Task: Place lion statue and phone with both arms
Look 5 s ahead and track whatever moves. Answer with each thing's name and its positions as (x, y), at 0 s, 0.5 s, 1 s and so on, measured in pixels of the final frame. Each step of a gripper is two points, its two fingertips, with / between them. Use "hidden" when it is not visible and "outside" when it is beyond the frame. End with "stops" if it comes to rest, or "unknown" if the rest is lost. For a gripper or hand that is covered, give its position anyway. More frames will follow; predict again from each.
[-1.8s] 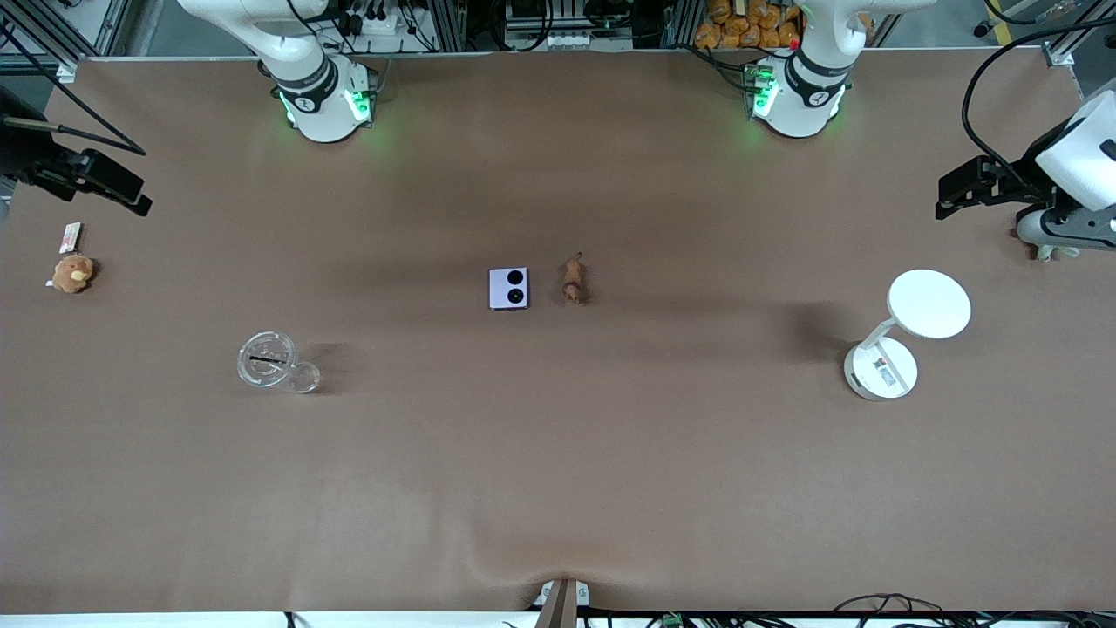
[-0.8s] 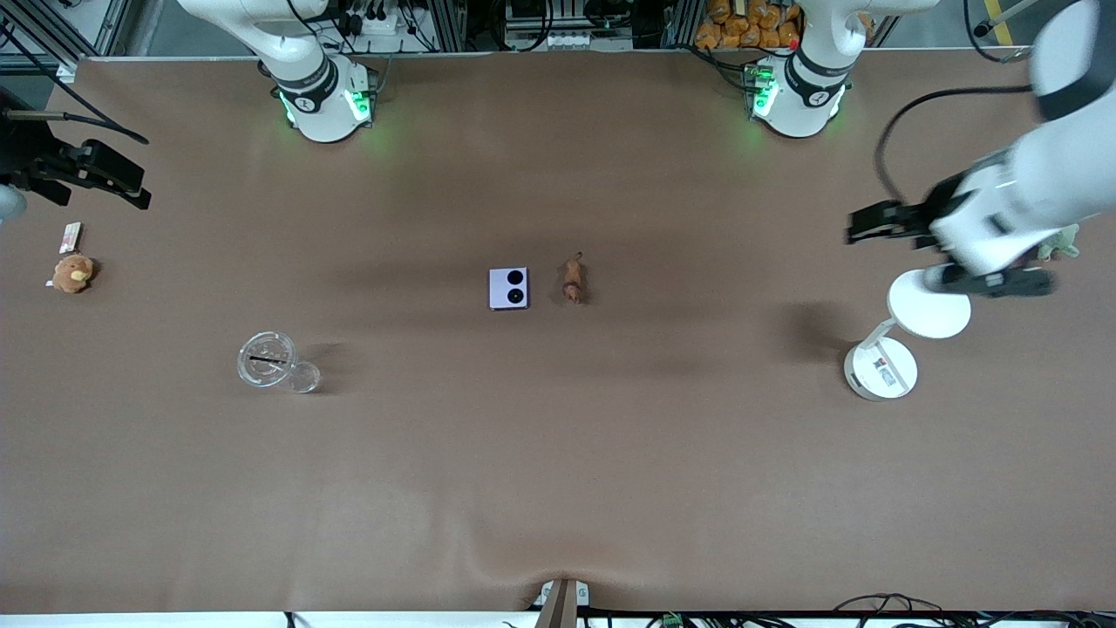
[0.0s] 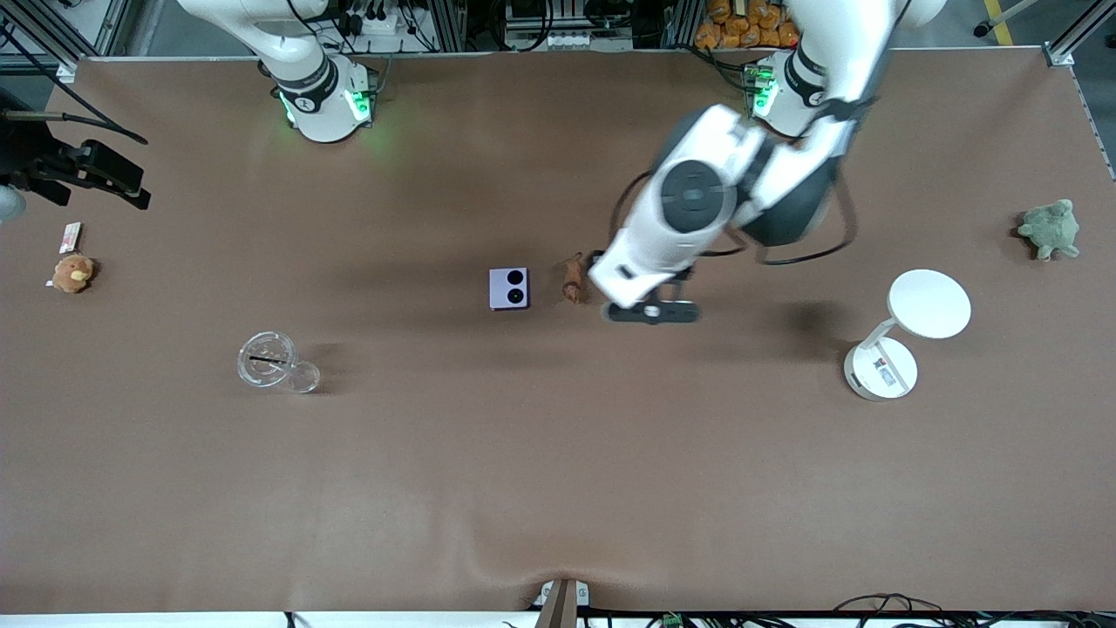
brown lion statue: (574, 279) hidden hidden hidden hidden hidden (675, 321) (762, 346) (807, 357) (830, 367) (811, 380)
robot's left gripper: (605, 278)/(659, 279) (564, 273)/(612, 272) (554, 275)/(599, 274) (543, 288)/(585, 284) (554, 289)/(571, 287) (573, 307)/(590, 304) (675, 352)/(693, 344) (748, 374)/(767, 368) (799, 384)/(819, 381) (819, 390)/(838, 391) (796, 392)/(816, 394)
robot's right gripper: (71, 199)/(145, 202) (73, 198)/(146, 202) (88, 207)/(159, 210) (130, 217)/(198, 217) (191, 211)/(254, 206) (225, 224)/(285, 217) (329, 260)/(386, 254) (427, 283)/(479, 276) (471, 295)/(517, 291) (480, 296)/(524, 291) (487, 288)/(530, 282)

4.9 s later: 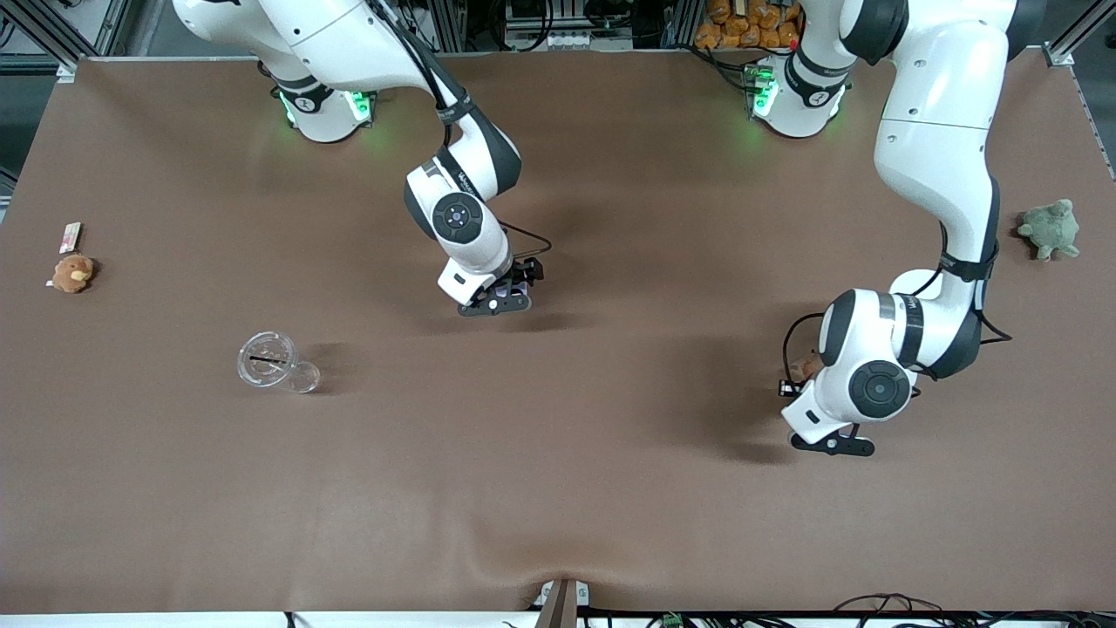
lavender flip phone: (509, 288) (509, 288) (509, 288) hidden (436, 337) (396, 354) (388, 368) stops
robot's left gripper: (800, 393)/(818, 394) (786, 395)/(830, 398) (827, 400)/(887, 402) (897, 316)/(969, 315) (938, 245)/(1015, 251) (931, 192)/(1007, 197) (919, 192)/(992, 197) stops
robot's right gripper: (486, 288)/(530, 282) (488, 290)/(530, 284) (491, 287)/(532, 281) (492, 287)/(529, 282) (454, 307)/(494, 307) (376, 343)/(415, 347) (373, 363)/(411, 366) (370, 370)/(413, 372) (336, 374)/(385, 377) (230, 351)/(285, 358) (100, 315)/(169, 311)

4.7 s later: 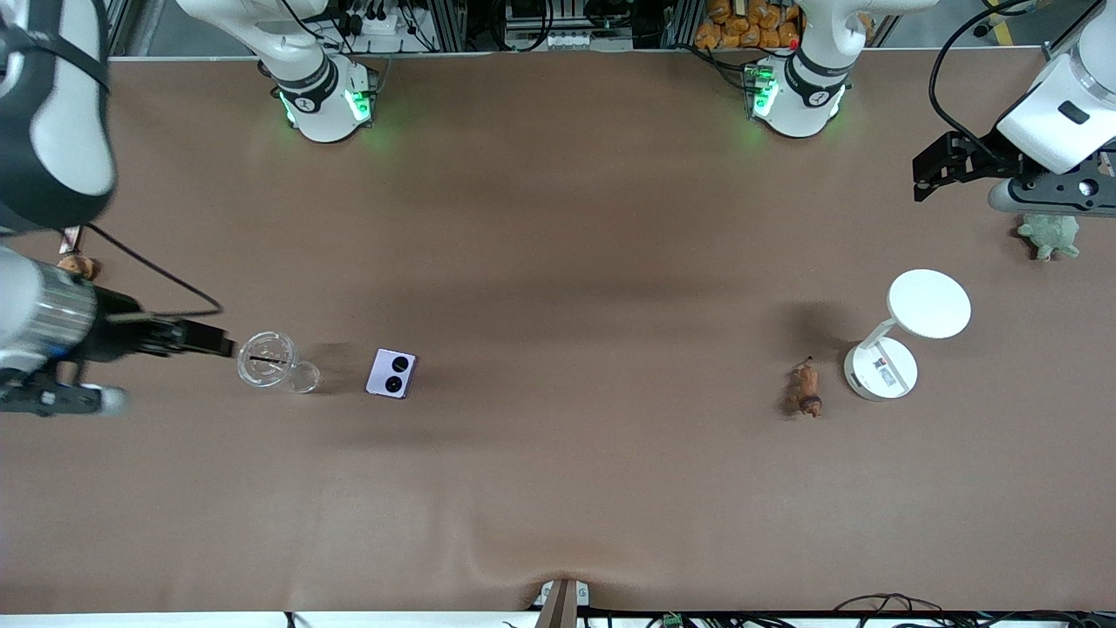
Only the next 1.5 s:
robot's right gripper: (176, 350)/(234, 351) (57, 269)/(129, 266) (52, 205)/(123, 207) unknown

